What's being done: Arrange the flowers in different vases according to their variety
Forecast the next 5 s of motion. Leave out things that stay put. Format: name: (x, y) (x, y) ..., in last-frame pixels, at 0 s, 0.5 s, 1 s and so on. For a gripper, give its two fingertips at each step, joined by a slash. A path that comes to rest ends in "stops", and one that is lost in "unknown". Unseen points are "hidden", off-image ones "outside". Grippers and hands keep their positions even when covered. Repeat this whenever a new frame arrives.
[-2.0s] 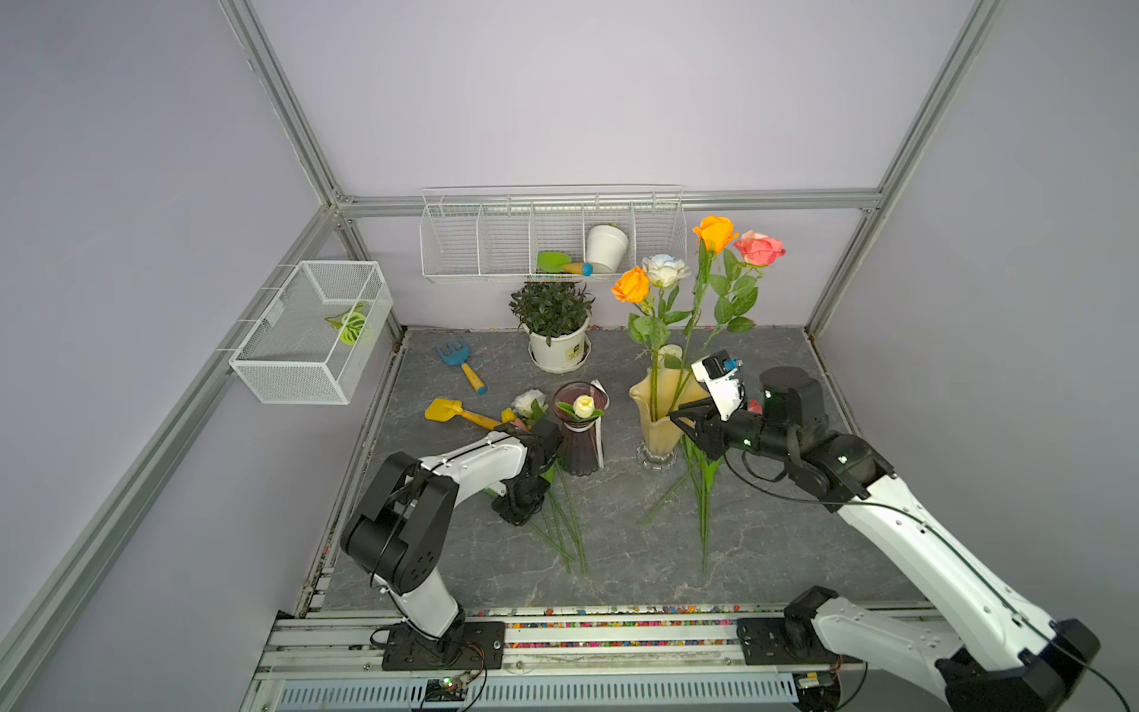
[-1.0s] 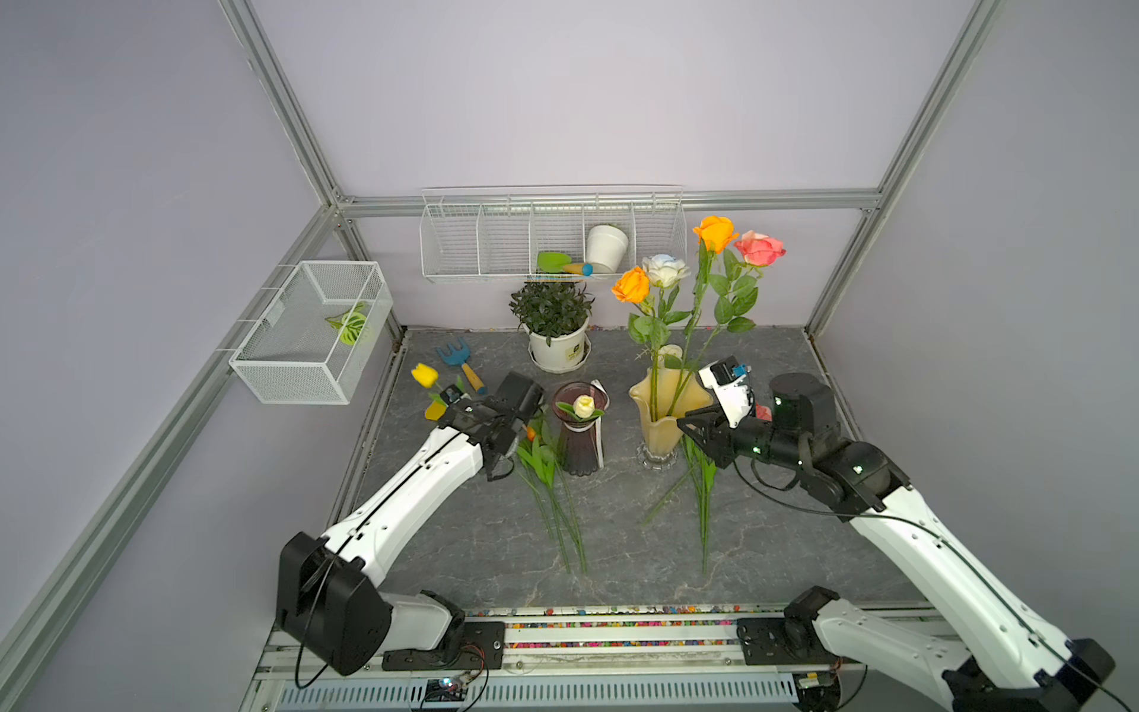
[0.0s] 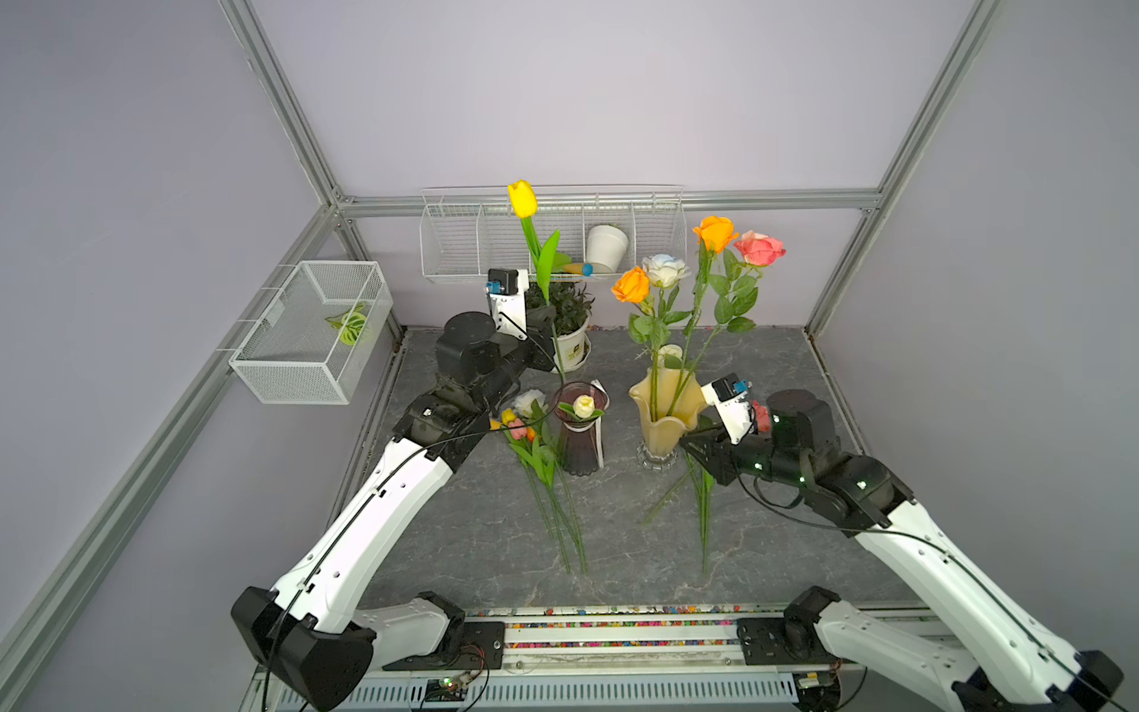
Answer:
yellow tulip: (541, 274) (557, 306) (562, 354) (568, 395) stops
cream rose: (687, 438) (687, 438) (687, 438) (687, 438) (687, 438) (687, 438) (687, 438) (687, 438) (693, 433) (727, 415) (831, 370)
robot's left gripper: (550, 310)/(552, 311) (564, 333)/(566, 333) (564, 360)/(583, 366) (540, 384)/(573, 393) (519, 389)/(554, 399) (516, 399)/(550, 408) (511, 402)/(546, 410) (511, 403)/(546, 410) (511, 403)/(546, 410) (510, 401)/(546, 408) (487, 411)/(524, 404)
robot's right gripper: (680, 442)/(688, 437) (680, 453)/(686, 447) (675, 454)/(684, 447) (680, 447)/(691, 439) (713, 440)/(726, 441) (697, 406)/(708, 407) (692, 394)/(702, 395) (689, 401)/(698, 402) (693, 403)/(695, 404) (732, 387)/(734, 388) (835, 376)/(838, 377)

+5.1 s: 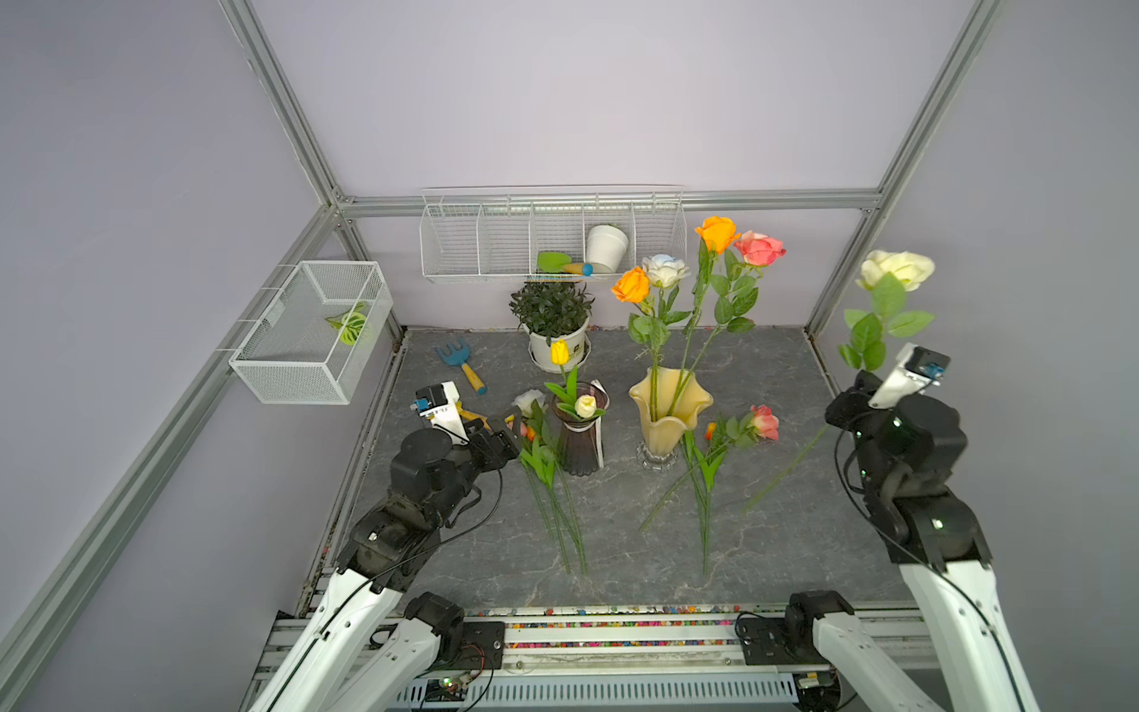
cream rose: (852, 361) (790, 322) (728, 283) (718, 236) (726, 240) (687, 299) (680, 320) stops
robot's left gripper: (481, 421)/(518, 409) (486, 468)/(518, 445) (501, 489)/(527, 462) (506, 487)/(531, 459) (510, 488)/(535, 461) (513, 489)/(536, 462) (540, 488)/(558, 470) (548, 495)/(557, 486) stops
robot's right gripper: (860, 373)/(863, 374) (884, 239)/(887, 239) (728, 256)/(730, 256) (723, 255)/(725, 254) (735, 246)/(738, 246) (686, 305)/(723, 296) (708, 329)/(718, 326) (695, 387)/(697, 387) stops

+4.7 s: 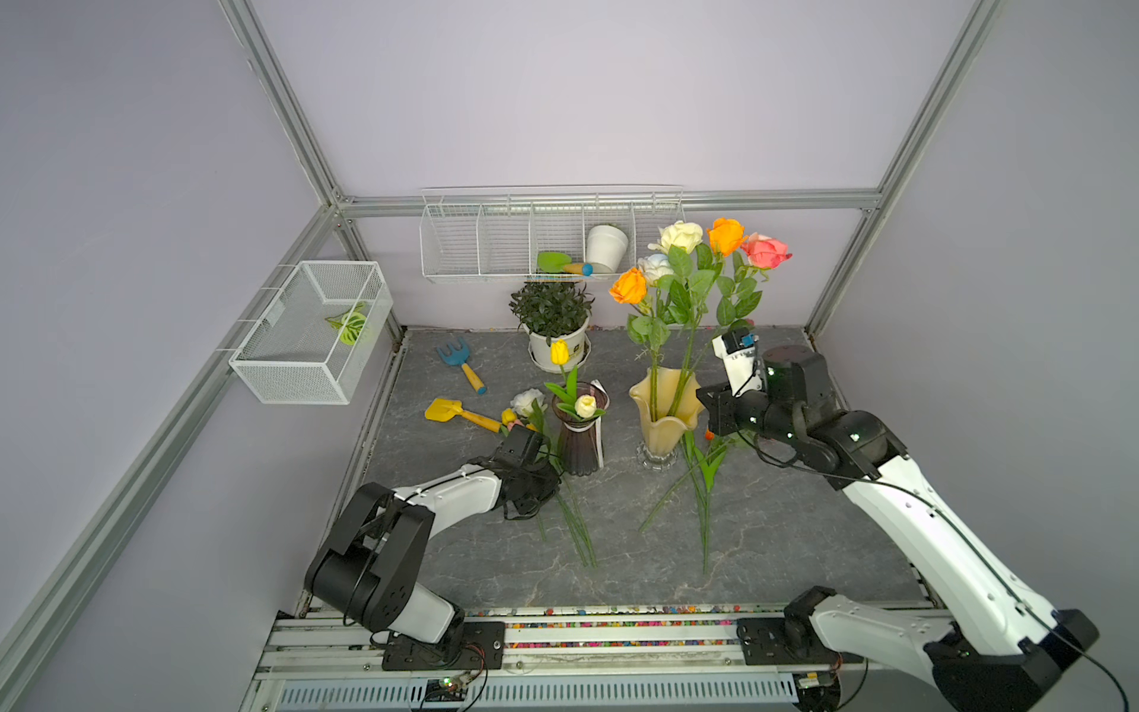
pink tulip: (545, 482) (543, 481) (520, 451) (478, 366) (474, 305) (501, 322) (515, 353) (539, 384) (562, 417) stops
robot's left gripper: (555, 492)/(557, 490) (548, 491)/(549, 490) (533, 475)/(534, 474) (488, 385)/(490, 384) (495, 318)/(497, 318) (516, 331)/(517, 331) (533, 369)/(534, 369) (553, 390)/(564, 389) (543, 408)/(569, 408) (526, 440)/(553, 442) (516, 451)/(545, 455)
robot's right gripper: (697, 393)/(699, 393) (696, 394)/(698, 394) (697, 398)/(699, 397) (708, 408)/(710, 408) (708, 430)/(710, 430) (708, 431)/(710, 430) (706, 432)/(708, 431) (703, 434)/(717, 432) (711, 443)/(728, 441) (726, 470)/(743, 471) (728, 450)/(741, 457)

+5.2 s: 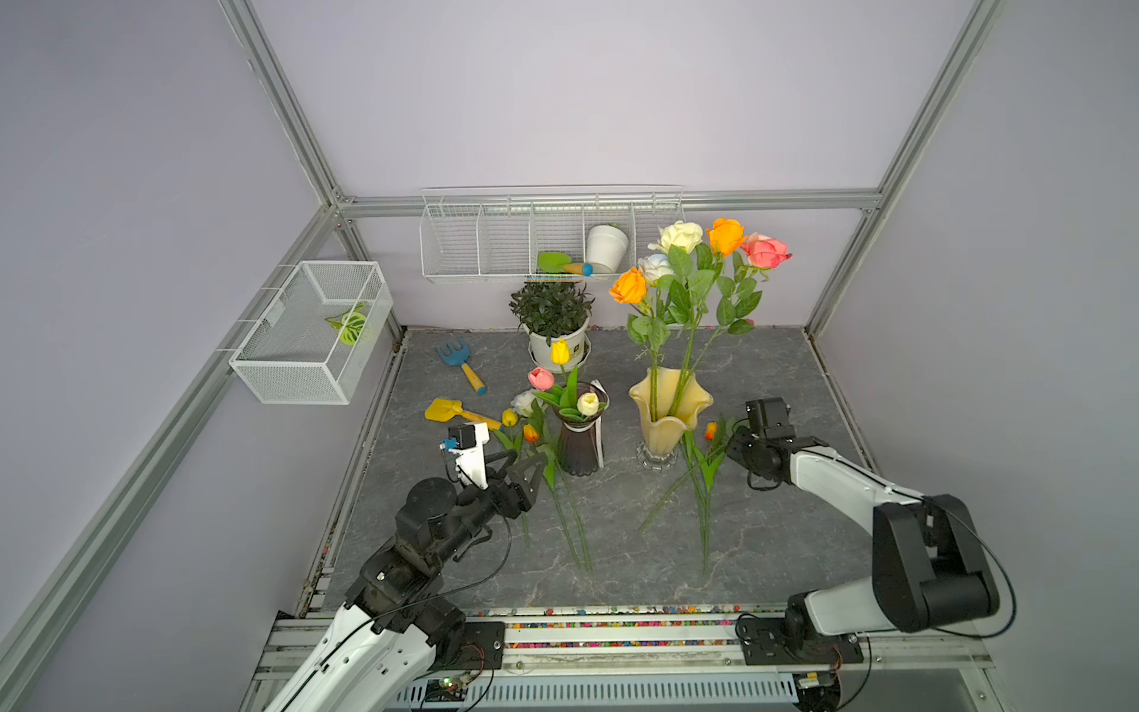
pink rose: (721, 454) (721, 454) (722, 452) (747, 429) (826, 370) (786, 347) (747, 324) (715, 315) (713, 354) (716, 369) (732, 376)
robot's left gripper: (516, 452)/(545, 456) (514, 452)/(543, 456) (513, 454)/(542, 457) (514, 455)/(543, 457) (515, 485)/(541, 477) (510, 512)/(534, 495) (512, 513)/(536, 494) (510, 518)/(533, 499) (513, 507)/(532, 493) (532, 483)/(533, 483) (514, 481)/(515, 480)
robot's right gripper: (734, 447)/(746, 455) (726, 433)/(739, 443) (721, 439)/(727, 444) (747, 412)/(750, 414) (820, 352)/(824, 355) (821, 242)/(825, 243) (714, 255)/(718, 255) (693, 300)/(722, 296) (704, 337)/(742, 330) (692, 391)/(738, 380) (699, 417)/(742, 396)

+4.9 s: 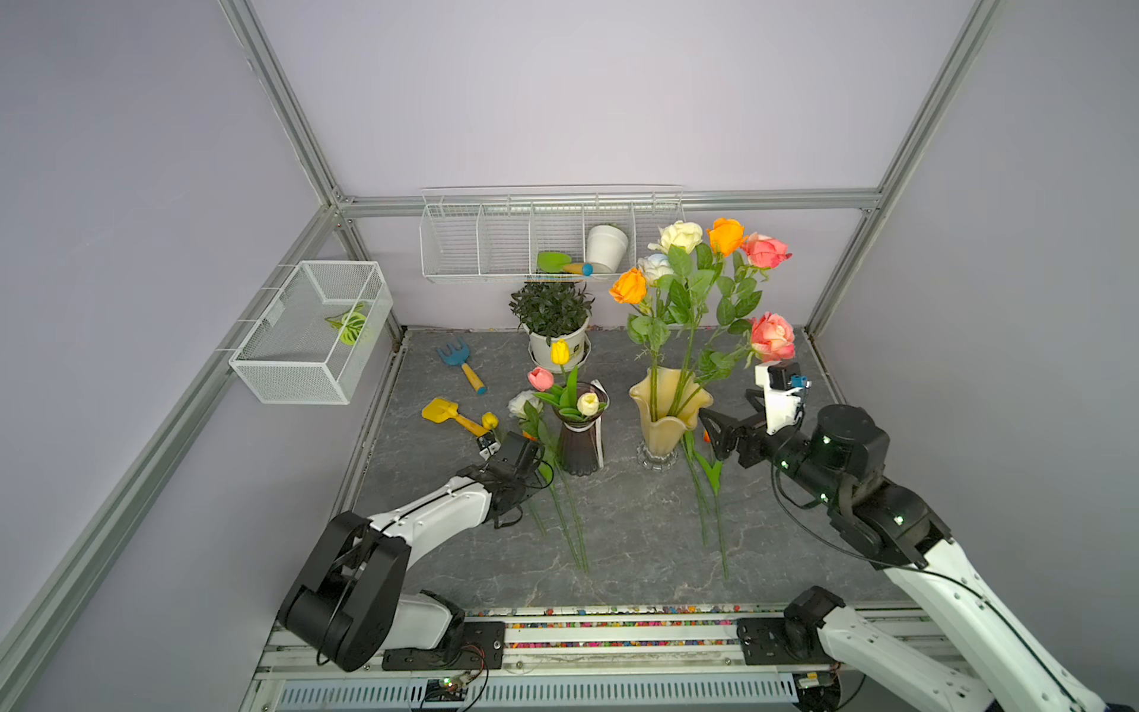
pink rose: (726, 370) (746, 388) stops
yellow tulip: (514, 466) (487, 412) (484, 339) (514, 303) (589, 276) (661, 329) (661, 336) (654, 341) (664, 353) (654, 337) (644, 321)
robot's left gripper: (520, 486)/(521, 485) (496, 446)/(497, 445) (501, 385)/(503, 385) (532, 352)/(533, 352) (593, 334)/(595, 335) (653, 371)/(655, 372) (647, 381)/(649, 381) (642, 391)/(644, 392) (652, 406)/(653, 408) (634, 395)/(660, 414) (578, 405)/(617, 433)
robot's right gripper: (700, 411)/(744, 394) (681, 453)/(719, 426) (645, 490)/(678, 458) (631, 478)/(665, 450) (646, 462)/(686, 443) (687, 452)/(732, 444) (683, 451)/(727, 442) (665, 389)/(700, 366) (647, 389)/(669, 370) (659, 373)/(660, 372) (635, 329)/(637, 328)

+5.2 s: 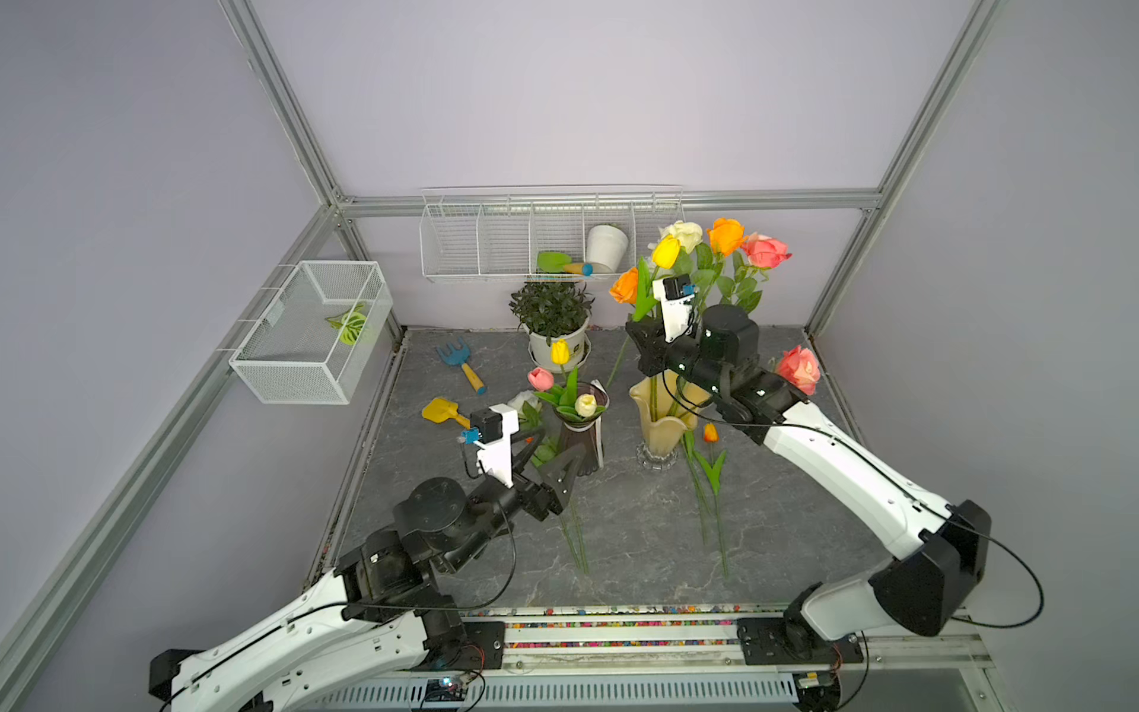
yellow tulip: (639, 313) (631, 312) (617, 342) (591, 382) (578, 395) stops
robot's left gripper: (547, 429)/(584, 447) (519, 495)/(555, 489) (524, 502)/(556, 488) (527, 500)/(555, 486) (533, 499)/(552, 487) (547, 494)/(561, 486) (542, 503)/(552, 498) (543, 494)/(553, 489) (549, 495)/(558, 490) (557, 485)/(558, 485) (531, 500)/(533, 499)
robot's right gripper: (627, 325)/(629, 324) (624, 317)/(626, 316) (609, 356)/(610, 355) (593, 392)/(622, 378) (633, 412)/(664, 394) (664, 431)/(686, 419) (668, 438)/(687, 427) (666, 440)/(685, 430) (664, 441)/(684, 430) (670, 442)/(692, 434) (680, 450)/(709, 445)

